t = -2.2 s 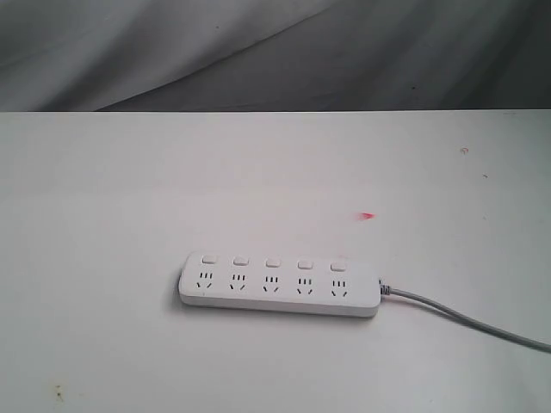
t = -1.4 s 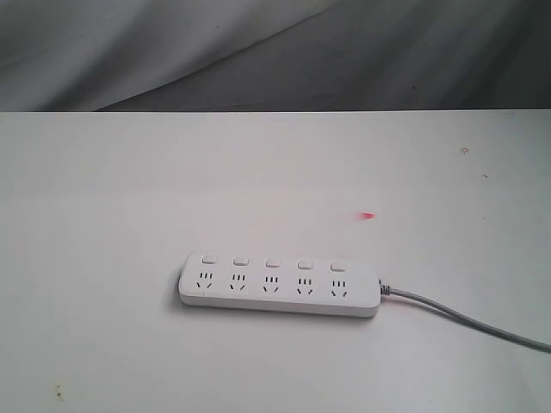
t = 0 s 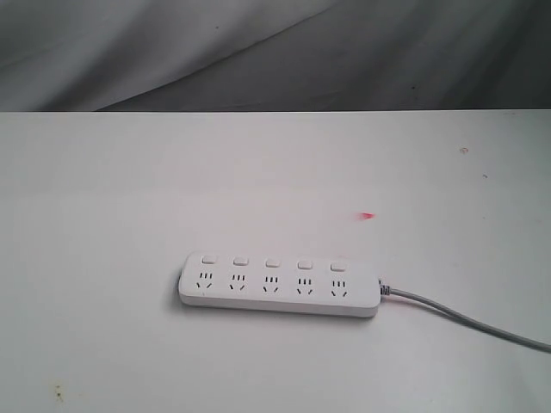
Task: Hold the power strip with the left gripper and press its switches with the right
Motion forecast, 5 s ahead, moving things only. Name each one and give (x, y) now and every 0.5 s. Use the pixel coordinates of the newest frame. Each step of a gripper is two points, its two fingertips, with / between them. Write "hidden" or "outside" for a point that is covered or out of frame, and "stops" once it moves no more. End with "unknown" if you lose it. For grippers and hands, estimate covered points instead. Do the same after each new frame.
robot's left gripper: outside outside outside outside outside outside outside (78, 210)/(77, 213) (117, 224)/(116, 228) (162, 210)/(140, 273) (194, 249)/(178, 307)

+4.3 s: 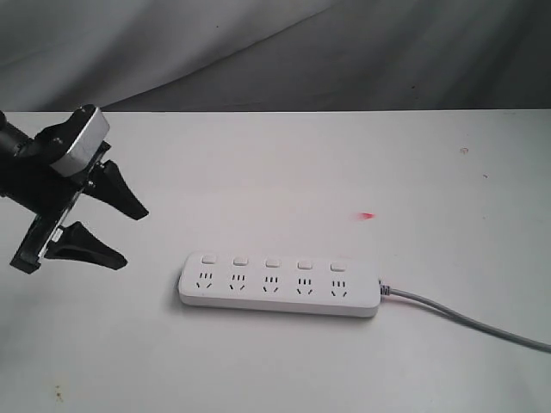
robot's left gripper: (147, 215)/(125, 266) (178, 239)/(160, 297) (204, 248)/(189, 307) (204, 261)/(192, 310) stops
robot's right gripper: outside outside outside outside outside outside outside outside outside (548, 2)/(548, 2) (375, 75)/(375, 75)

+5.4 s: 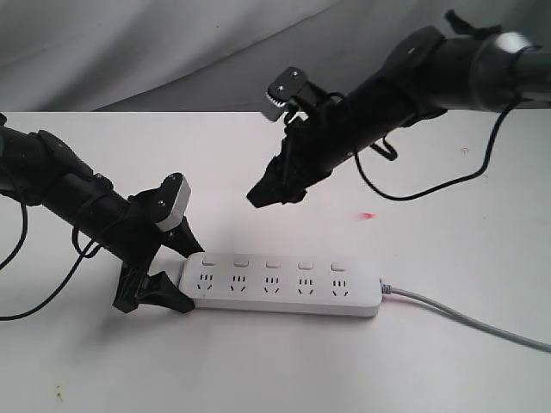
robot's right gripper: (249, 205)/(266, 180) (202, 229)/(216, 199) (191, 246)/(202, 212) (195, 256)/(207, 223) (191, 242)/(203, 209) (196, 222)/(207, 189) (205, 246)/(216, 215) (235, 229)/(247, 200) (231, 257)/(241, 228) (232, 243)/(243, 213) (234, 235)/(246, 203)

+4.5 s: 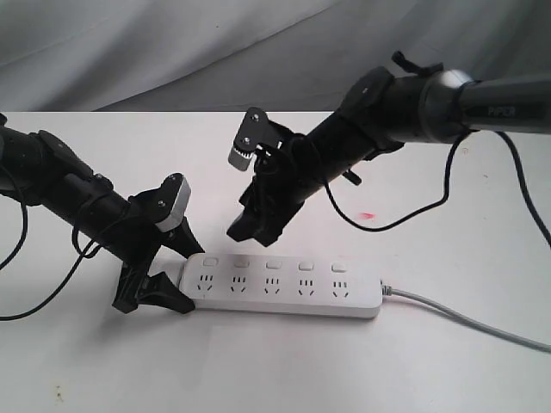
robot's right gripper: (232, 243)/(243, 213) (234, 235)/(246, 203) (267, 237)/(277, 207) (266, 241)/(277, 213) (266, 253)/(277, 225) (264, 270)/(277, 245) (265, 246)/(279, 220) (272, 236)/(286, 210) (275, 254)/(289, 229) (305, 231)/(320, 208) (286, 218)/(303, 199)

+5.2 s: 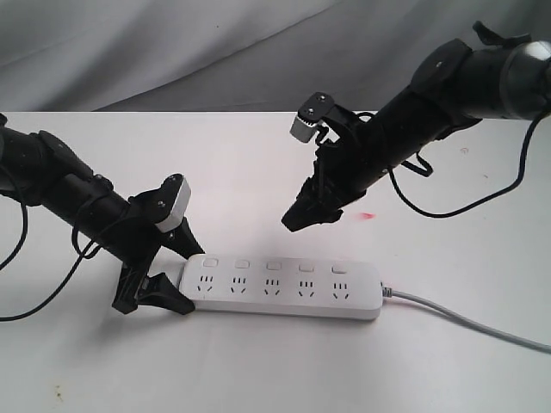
robot's right gripper: (287, 227)/(300, 205) (295, 249)/(307, 225) (297, 261)/(309, 237) (302, 269)/(315, 244) (323, 224)/(338, 198) (329, 254)/(344, 229) (327, 266)/(342, 242) (329, 267)/(343, 243) (330, 249)/(346, 224) (330, 205)/(348, 180) (430, 105)/(441, 95)

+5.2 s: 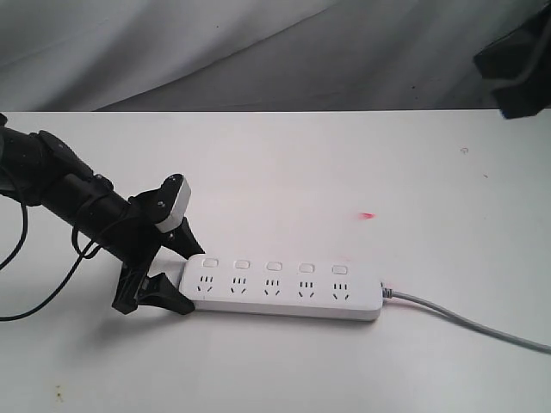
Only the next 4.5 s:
robot's right gripper: (497, 63)/(498, 62) outside outside outside outside outside outside outside outside outside

